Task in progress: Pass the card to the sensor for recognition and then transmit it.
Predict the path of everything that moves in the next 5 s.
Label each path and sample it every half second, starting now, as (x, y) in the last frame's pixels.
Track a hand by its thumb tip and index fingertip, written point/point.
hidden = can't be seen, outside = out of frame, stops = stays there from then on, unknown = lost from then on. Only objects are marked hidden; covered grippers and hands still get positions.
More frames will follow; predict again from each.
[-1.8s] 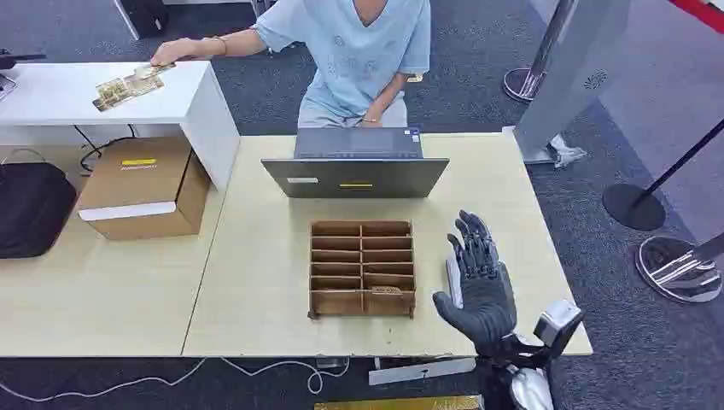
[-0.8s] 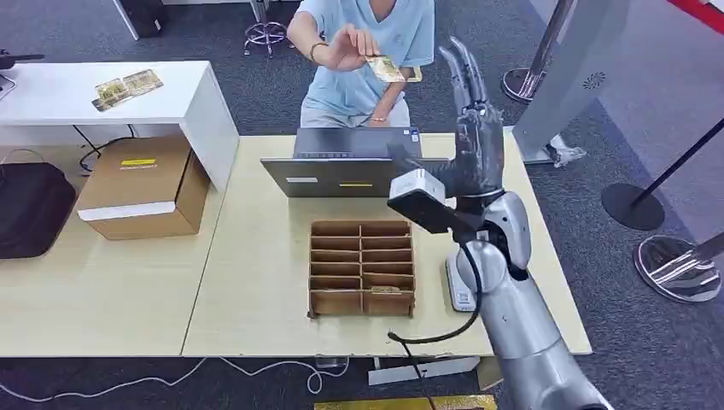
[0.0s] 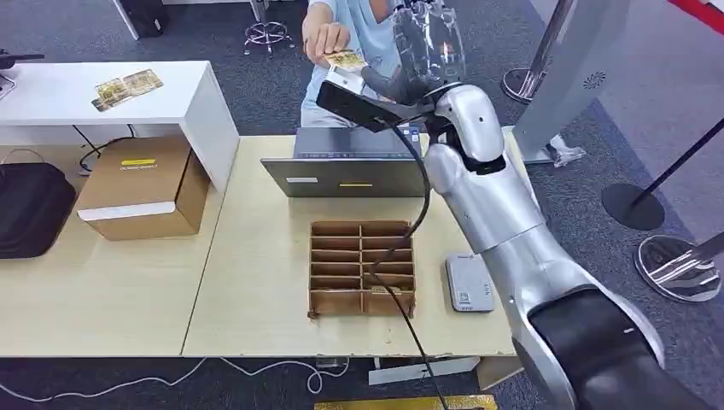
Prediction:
yellow picture card: (346, 60) (338, 53) (341, 60) (343, 63) (345, 43) (348, 38) (365, 38) (404, 38) (442, 38) (489, 113) (536, 187)
robot hand: (363, 69)/(396, 2) (347, 54)/(361, 0) (351, 68)/(353, 0) (354, 74)/(348, 0) (358, 47)/(355, 16) (358, 41)/(359, 18) (375, 41)/(378, 19) (418, 41)/(425, 24) (462, 42)/(472, 29) (507, 116)/(519, 105) (553, 191)/(566, 180)
human hand on the left: (331, 57)/(343, 46) (325, 46)/(338, 40) (324, 55)/(337, 46) (323, 61)/(336, 50) (331, 55)/(337, 36) (340, 58)/(349, 52) (345, 62)/(358, 66) outside outside outside outside

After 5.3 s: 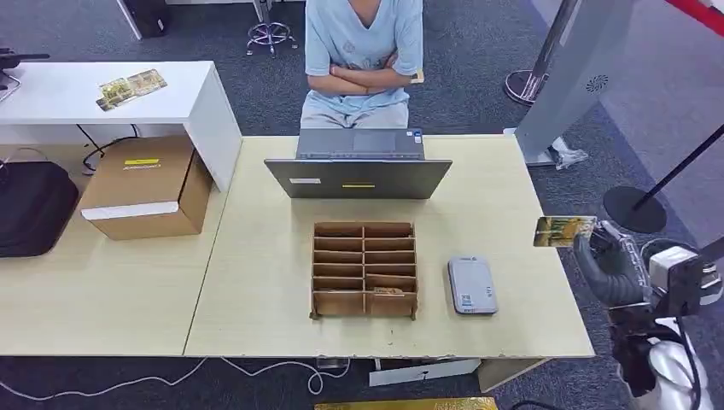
yellow picture card: (565, 231) (553, 227) (536, 230) (519, 238) (504, 247) (491, 242) (486, 242) (483, 256) (484, 262) (484, 267) (484, 272)
robot hand: (580, 236)/(594, 225) (569, 233)/(583, 223) (550, 236)/(562, 227) (534, 242)/(545, 233) (519, 250)/(530, 241) (506, 245)/(517, 236) (501, 245)/(511, 237) (498, 258)/(508, 249) (499, 264)/(509, 255) (500, 269)/(509, 260) (500, 274)/(508, 264)

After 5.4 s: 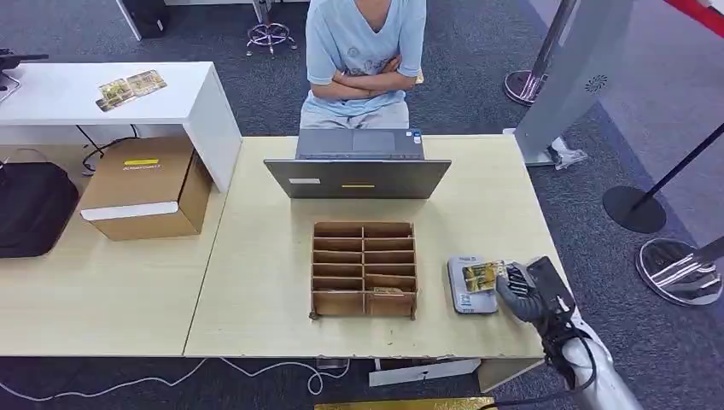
yellow picture card: (484, 276) (484, 281) (483, 272) (480, 274) (494, 252) (504, 217) (478, 165) (430, 104) (395, 80) (364, 66) (340, 57)
robot hand: (500, 277)/(508, 267) (500, 282)/(509, 271) (498, 273)/(507, 264) (496, 274)/(505, 264) (508, 256)/(520, 246) (517, 223)/(531, 214) (494, 173)/(503, 163) (449, 113)/(452, 100) (412, 89)/(411, 68) (376, 73)/(372, 44) (350, 63)/(344, 28)
human hand on the left: outside outside outside outside outside outside outside (385, 97)/(397, 103) (367, 79)/(381, 75) (345, 57)/(360, 39) (329, 44)/(345, 19)

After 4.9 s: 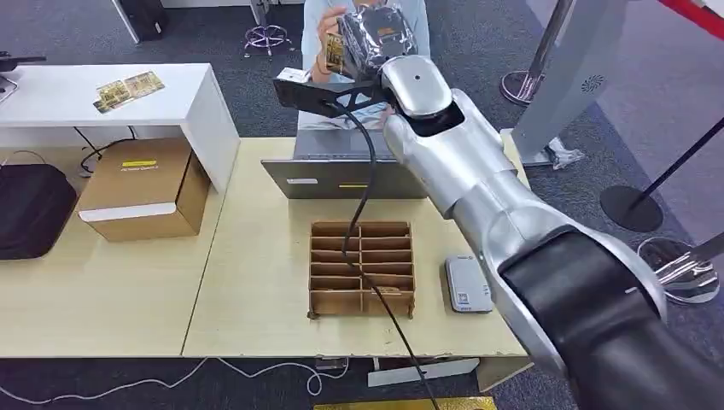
yellow picture card: (338, 54) (349, 69) (355, 74) (350, 65) hidden hidden hidden hidden hidden hidden hidden
robot hand: (347, 61)/(342, 25) (359, 71)/(355, 41) (369, 72)/(362, 16) (387, 49)/(404, 1) (411, 104)/(449, 58) (436, 220)/(478, 154) (452, 313)/(494, 233) (438, 310)/(460, 241) (424, 309)/(433, 245) (412, 306)/(414, 241) (408, 307)/(411, 242)
human hand on the left: (327, 38)/(344, 10) (337, 67)/(347, 55) (346, 71)/(353, 72) (347, 63)/(357, 71) (346, 75)/(355, 83) (347, 103)/(350, 110) (348, 125)/(346, 131) stops

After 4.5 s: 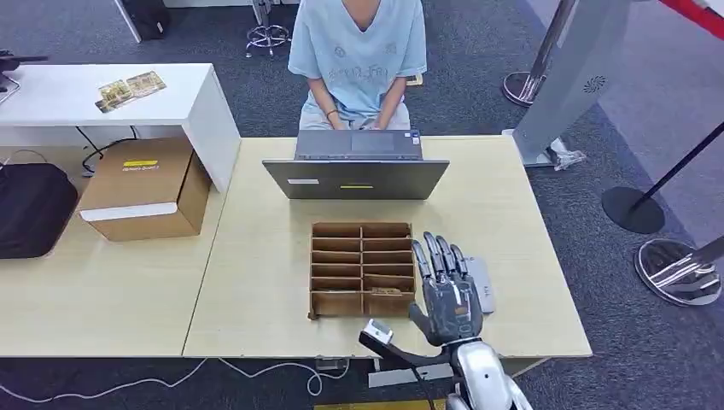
robot hand: (412, 306)/(414, 241) (408, 307)/(411, 242) (403, 307)/(405, 242) (402, 306)/(403, 243) (402, 309)/(402, 247) (398, 317)/(398, 251) (395, 319)/(394, 253) (395, 316)/(394, 261) (396, 312)/(394, 269) (396, 308)/(394, 277) (399, 306)/(397, 281)

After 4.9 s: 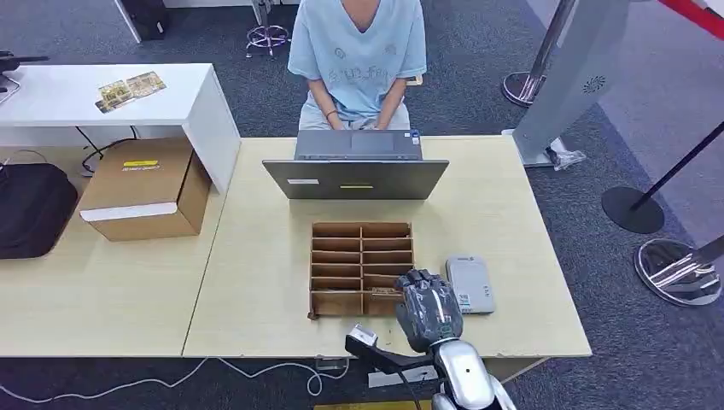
robot hand: (399, 306)/(397, 282) (398, 307)/(396, 279) (396, 307)/(394, 279) (391, 308)/(389, 281) (386, 308)/(383, 284) (382, 306)/(377, 287) (379, 306)/(375, 284) (378, 305)/(374, 279) (377, 305)/(374, 275) (380, 307)/(377, 279) (383, 304)/(381, 281)

